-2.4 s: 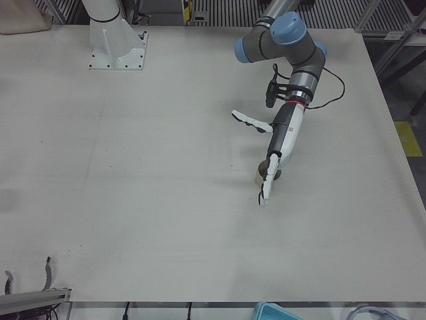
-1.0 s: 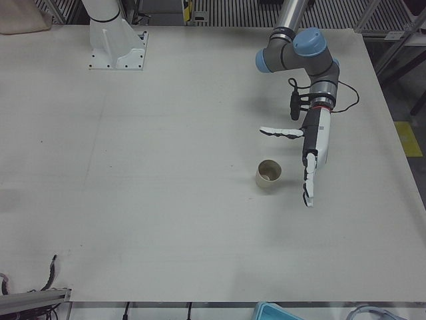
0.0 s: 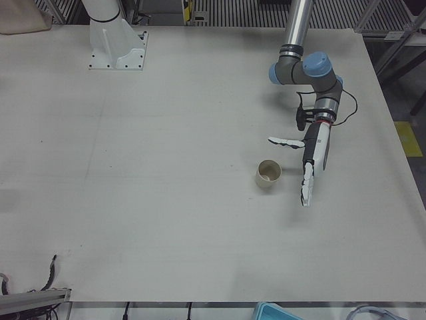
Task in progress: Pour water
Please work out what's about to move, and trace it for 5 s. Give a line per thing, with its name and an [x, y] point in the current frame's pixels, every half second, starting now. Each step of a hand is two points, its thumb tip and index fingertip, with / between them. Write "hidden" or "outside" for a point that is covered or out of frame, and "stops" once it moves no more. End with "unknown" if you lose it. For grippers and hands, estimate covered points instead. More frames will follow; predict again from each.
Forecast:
right robot hand: [269, 139]/[304, 203] [267, 142]/[299, 204] [265, 144]/[294, 205] [263, 147]/[288, 206] [260, 149]/[284, 207] [258, 151]/[280, 208] [257, 152]/[277, 208] [255, 153]/[271, 208] [253, 158]/[266, 204] [255, 165]/[264, 195] [253, 168]/[261, 188]

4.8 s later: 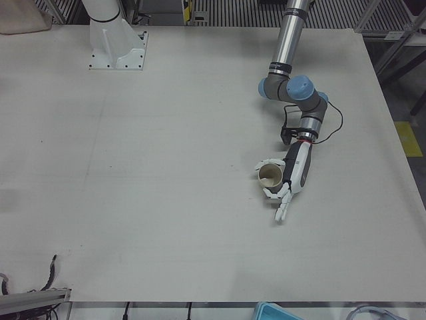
beige cup: [270, 177] [262, 171] [255, 165] [252, 163] [252, 162] [252, 162] [252, 161] [253, 161] [255, 161] stops
right robot hand: [256, 169]/[264, 189] [248, 164]/[255, 184] [240, 159]/[247, 179] [238, 158]/[244, 177] [238, 157]/[244, 175] [238, 156]/[244, 175] [238, 156]/[244, 175] [239, 156]/[245, 175] [240, 156]/[247, 175] stops

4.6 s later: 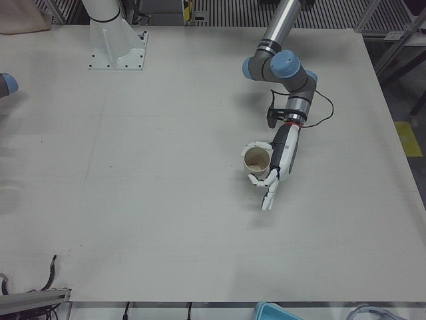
beige cup: [256, 161] [253, 160] [198, 153] [144, 146] [94, 140] [91, 136] [88, 133] [89, 134] [109, 149] [139, 161] [192, 167]
white paper cup: hidden hidden hidden hidden hidden hidden [2, 90] [32, 105] hidden hidden hidden
right robot hand: [242, 155]/[249, 175] [238, 155]/[245, 174] [188, 147]/[190, 167] [138, 139]/[134, 160] [92, 131]/[84, 153] [89, 127]/[80, 149] [86, 124]/[77, 146] [87, 124]/[78, 146] [105, 138]/[99, 162] [131, 150]/[129, 175] [182, 158]/[185, 181]

